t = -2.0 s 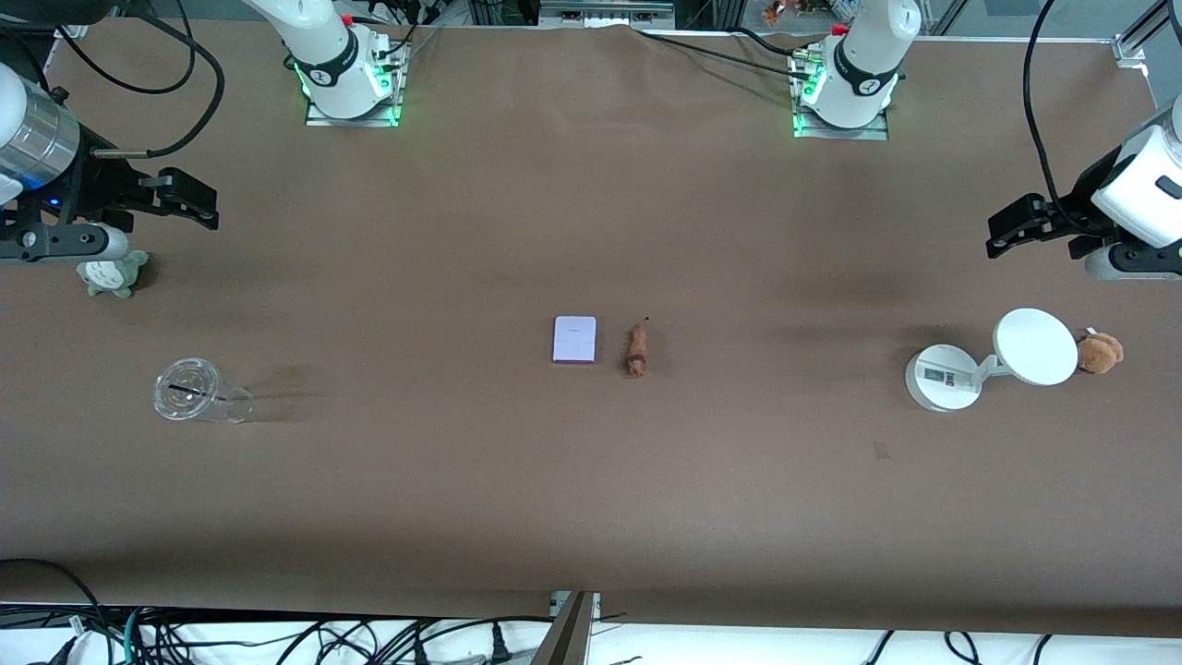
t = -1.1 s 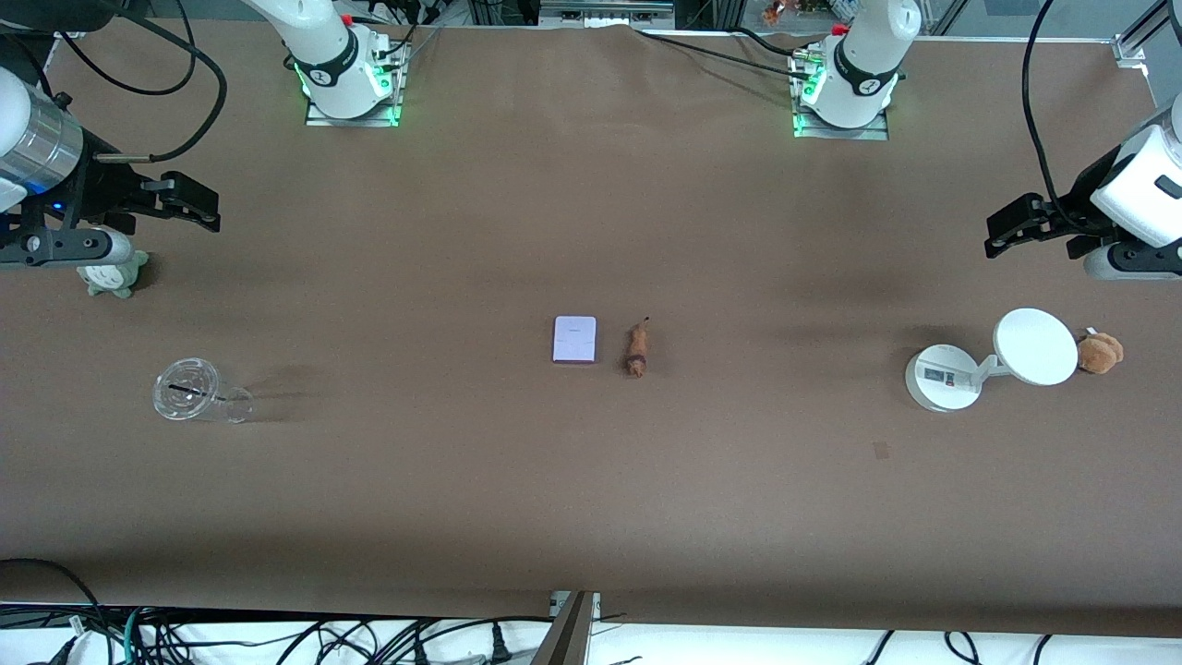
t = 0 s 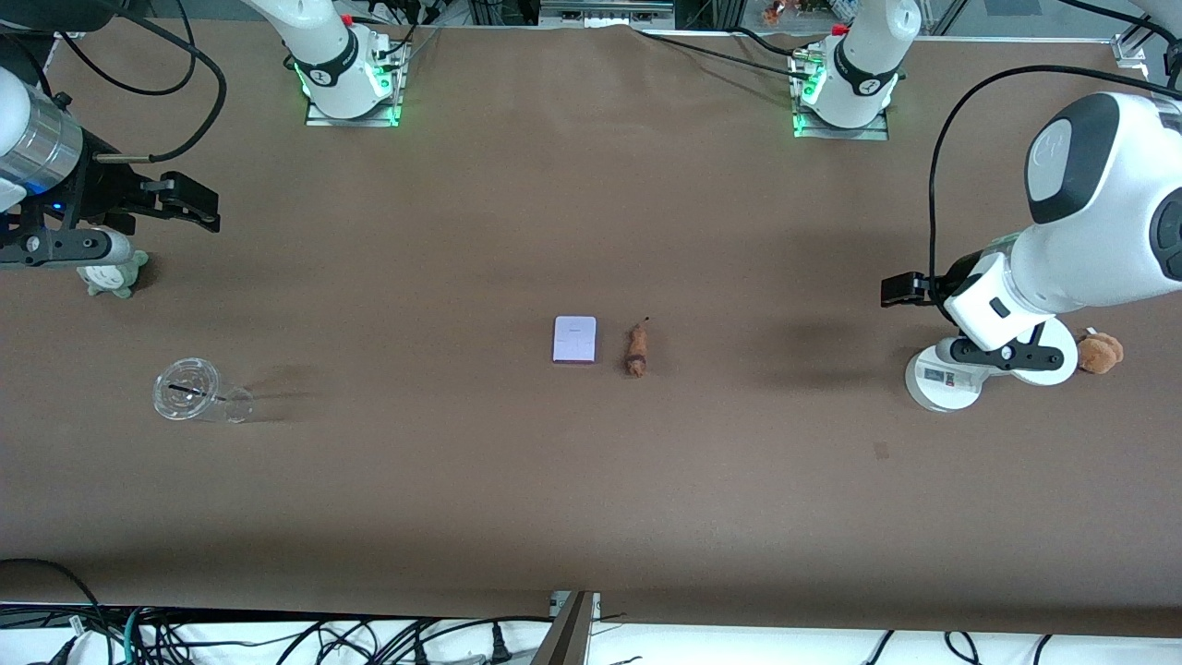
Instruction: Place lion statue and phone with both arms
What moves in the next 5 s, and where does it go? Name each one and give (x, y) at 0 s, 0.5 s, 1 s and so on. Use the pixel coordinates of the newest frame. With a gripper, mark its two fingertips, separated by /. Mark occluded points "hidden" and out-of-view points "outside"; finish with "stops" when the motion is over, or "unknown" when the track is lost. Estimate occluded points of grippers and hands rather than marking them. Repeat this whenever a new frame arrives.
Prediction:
robot's left gripper: (885, 299)/(947, 306) (855, 312)/(913, 313) (731, 346)/(783, 331) (662, 344)/(715, 330) (620, 336)/(673, 335) (613, 348)/(665, 353) (612, 351)/(662, 357) (614, 351)/(660, 356) (620, 352)/(655, 356) (620, 352)/(650, 356) (625, 353)/(645, 356)
robot's right gripper: (137, 228)/(214, 225) (137, 228)/(214, 225) (137, 228)/(214, 225) (137, 228)/(213, 226) (136, 228)/(213, 226) (136, 230)/(213, 227) (141, 238)/(218, 235) (160, 256)/(234, 253) (173, 261)/(246, 257) (196, 272)/(266, 267) (235, 303)/(301, 296)

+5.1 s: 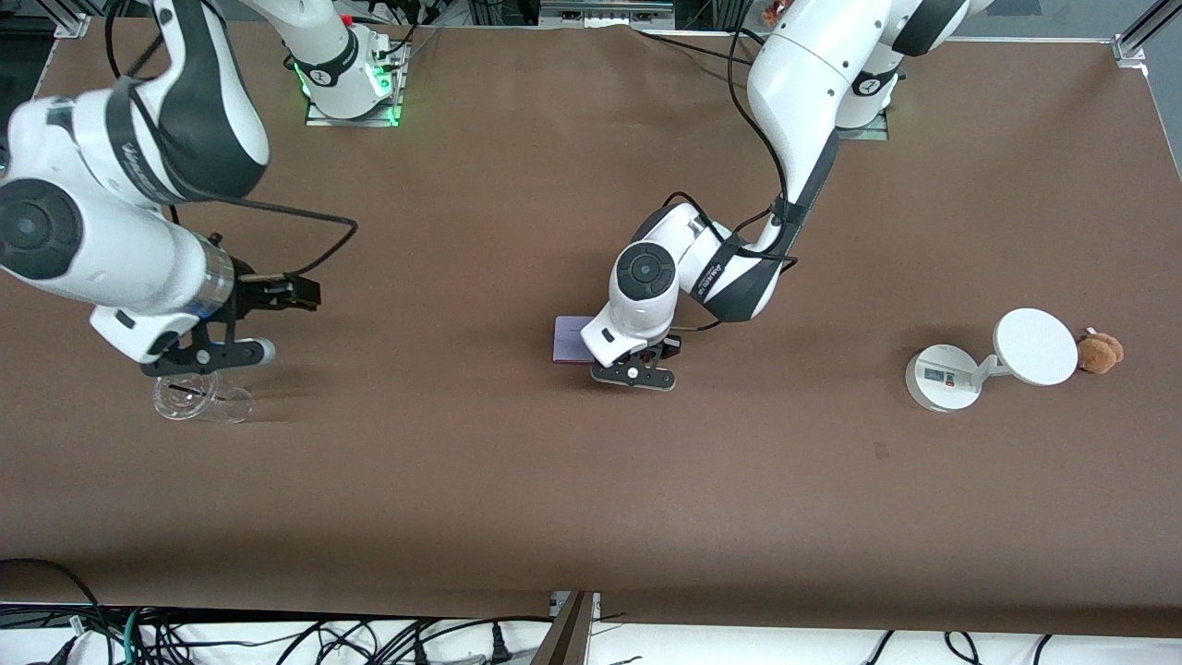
brown lion statue: hidden hidden hidden hidden (801, 378) (853, 375) (876, 379) (886, 384) (875, 382) (864, 380) (857, 379)
lavender folded phone: (574, 338) (574, 338) (574, 338) (574, 338) (574, 338) (574, 338) (574, 338) (574, 338) (574, 338) (569, 343) (553, 357)
robot's left gripper: (625, 353)/(645, 356) (630, 356)/(647, 359) (667, 375)/(686, 378) (743, 390)/(763, 393) (784, 379)/(803, 382) (848, 375)/(867, 376) (867, 379)/(886, 380) (877, 386)/(896, 387) (863, 386)/(882, 388) (856, 391)/(874, 394) (852, 389)/(870, 392)
robot's right gripper: (246, 313)/(312, 305) (318, 333)/(380, 327) (381, 342)/(440, 339) (462, 331)/(517, 331) (537, 325)/(587, 331) (551, 330)/(598, 336) (548, 335)/(595, 341) (548, 339)/(595, 345) (550, 341)/(596, 346) stops

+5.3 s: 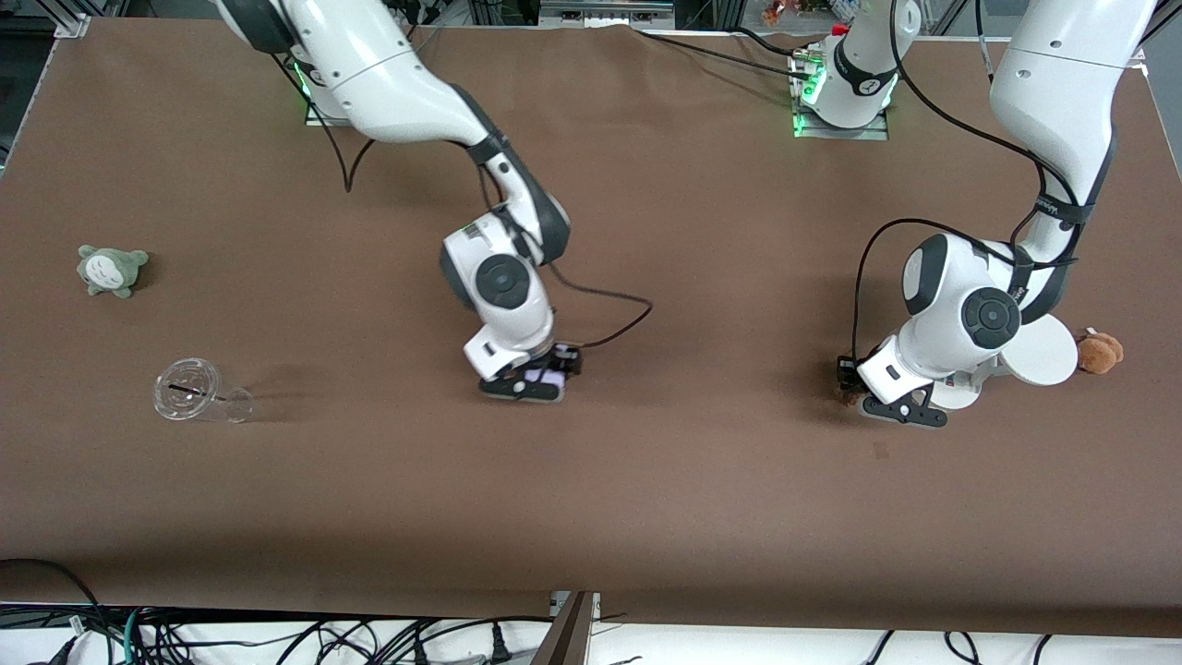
lavender folded phone: (545, 364) (423, 386) (358, 389) (316, 396) (308, 398) stops
robot's left gripper: (844, 384)/(862, 388) (840, 384)/(863, 388) (832, 382)/(881, 392) (856, 388)/(910, 391) (919, 293)/(989, 292) (952, 234)/(1029, 231) (1035, 207)/(1107, 198) (1000, 204)/(1074, 200) (1018, 213)/(1095, 207) (1020, 221)/(1098, 215) (1004, 219)/(1079, 215)
robot's right gripper: (519, 371)/(560, 375) (398, 393)/(443, 394) (334, 396)/(379, 395) (287, 403)/(331, 404) (286, 404)/(329, 406) (284, 408)/(327, 410) (279, 409)/(324, 412) (289, 417)/(340, 418) (257, 396)/(316, 394) (199, 322)/(265, 319) (146, 258)/(215, 254)

